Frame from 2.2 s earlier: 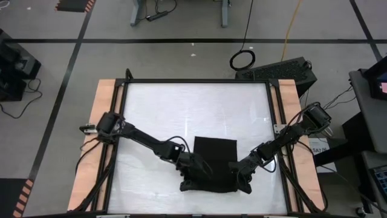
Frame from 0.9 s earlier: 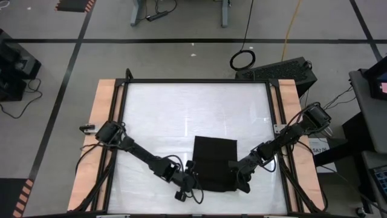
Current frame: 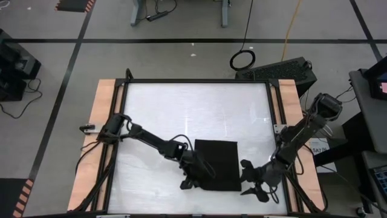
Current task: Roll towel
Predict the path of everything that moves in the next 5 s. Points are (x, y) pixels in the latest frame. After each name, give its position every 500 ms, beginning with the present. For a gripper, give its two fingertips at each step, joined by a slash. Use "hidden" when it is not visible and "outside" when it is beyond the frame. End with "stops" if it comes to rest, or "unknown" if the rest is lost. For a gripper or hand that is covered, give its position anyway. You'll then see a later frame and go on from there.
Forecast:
black towel: (216, 165) (216, 165) (218, 166) (221, 166) (223, 166) (224, 166) (224, 167) (220, 173) (218, 173) (217, 164) (216, 155)
robot's left gripper: (200, 186)/(199, 186) (197, 186)/(197, 186) (198, 186)/(197, 187) (204, 180)/(200, 186) (202, 174)/(198, 181) (204, 171)/(201, 178) (203, 174)/(201, 177) (192, 183)/(191, 183) (189, 184)/(189, 184) (188, 184)/(188, 185) (192, 176)/(192, 176)
robot's right gripper: (241, 194)/(237, 185) (237, 193)/(235, 182) (238, 192)/(237, 191) (238, 194)/(238, 194) (236, 188)/(236, 188) (237, 185)/(237, 185) (240, 185)/(240, 185) (243, 194)/(242, 190) (232, 186)/(231, 182) (231, 174)/(231, 171) (228, 157)/(228, 157)

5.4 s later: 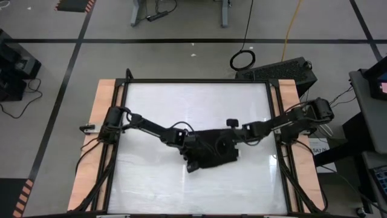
black towel: (215, 148) (214, 147) (213, 146) (213, 146) (219, 149) (222, 152) (223, 152) (225, 152) (227, 153) (227, 156) (227, 160)
robot's left gripper: (195, 165)/(195, 165) (195, 162)/(195, 162) (195, 161)/(195, 162) (195, 162)/(195, 162) (202, 163)/(202, 164) (208, 163)/(205, 170) (204, 170)/(200, 178) (206, 159)/(203, 167) (205, 157)/(204, 161) (200, 176)/(199, 177) (204, 170)/(204, 170)
robot's right gripper: (225, 140)/(225, 140) (227, 144)/(226, 137) (231, 159)/(229, 150) (231, 161)/(231, 156) (237, 164)/(237, 163) (241, 167)/(241, 167) (241, 168)/(241, 168) (240, 168)/(240, 168) (240, 170)/(240, 169) (241, 176)/(238, 169) (240, 178)/(237, 169)

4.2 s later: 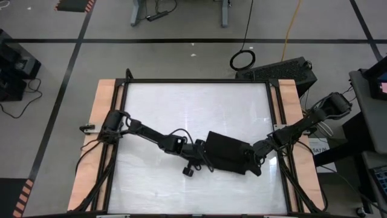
black towel: (228, 153) (227, 157) (226, 162) (227, 161) (228, 159) (229, 158) (231, 159) (233, 159) (235, 161) (226, 170) (222, 176)
robot's left gripper: (202, 163)/(202, 164) (201, 175)/(201, 176) (206, 169)/(205, 169) (206, 166)/(206, 166) (207, 163)/(207, 164) (210, 155)/(209, 161) (212, 162)/(207, 172) (213, 158)/(208, 170) (213, 158)/(212, 163) (201, 170)/(201, 170) (200, 180)/(200, 180)
robot's right gripper: (239, 171)/(239, 168) (241, 176)/(238, 167) (240, 182)/(238, 173) (243, 181)/(242, 173) (242, 177)/(242, 169) (245, 169)/(245, 169) (246, 170)/(246, 170) (248, 168)/(248, 168) (248, 171)/(248, 171) (249, 175)/(249, 171) (247, 179)/(246, 172)

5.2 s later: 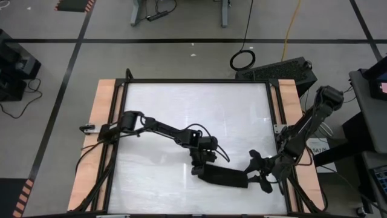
black towel: (223, 176) (224, 176) (224, 176) (224, 176) (225, 176) (225, 175) (223, 168) (216, 160) (210, 151) (205, 146) (204, 146)
robot's left gripper: (203, 178)/(203, 178) (203, 177)/(203, 177) (208, 169)/(207, 172) (211, 169)/(205, 178) (210, 169)/(205, 178) (207, 168)/(206, 169) (202, 161)/(202, 162) (198, 156)/(197, 157) (191, 145)/(190, 146) (185, 142)/(184, 144) (187, 133)/(185, 143)
robot's right gripper: (245, 181)/(243, 174) (241, 187)/(240, 180) (241, 183)/(241, 180) (242, 183)/(242, 181) (242, 183)/(242, 181) (243, 183)/(242, 181) (240, 183)/(239, 175) (233, 169)/(234, 164) (226, 156)/(226, 155) (222, 151)/(222, 147) (221, 149)/(221, 142)

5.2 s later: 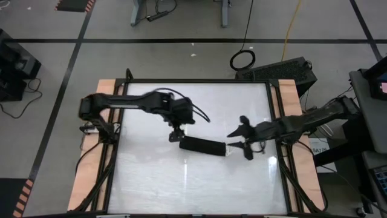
robot's left gripper: (185, 125)/(185, 136) (167, 113)/(171, 125) (155, 127)/(160, 135) (150, 137)/(154, 142) (149, 141)/(153, 146) (152, 146)/(156, 150) stops
robot's right gripper: (227, 145)/(226, 137) (251, 133)/(250, 126) (245, 134)/(244, 129) stops

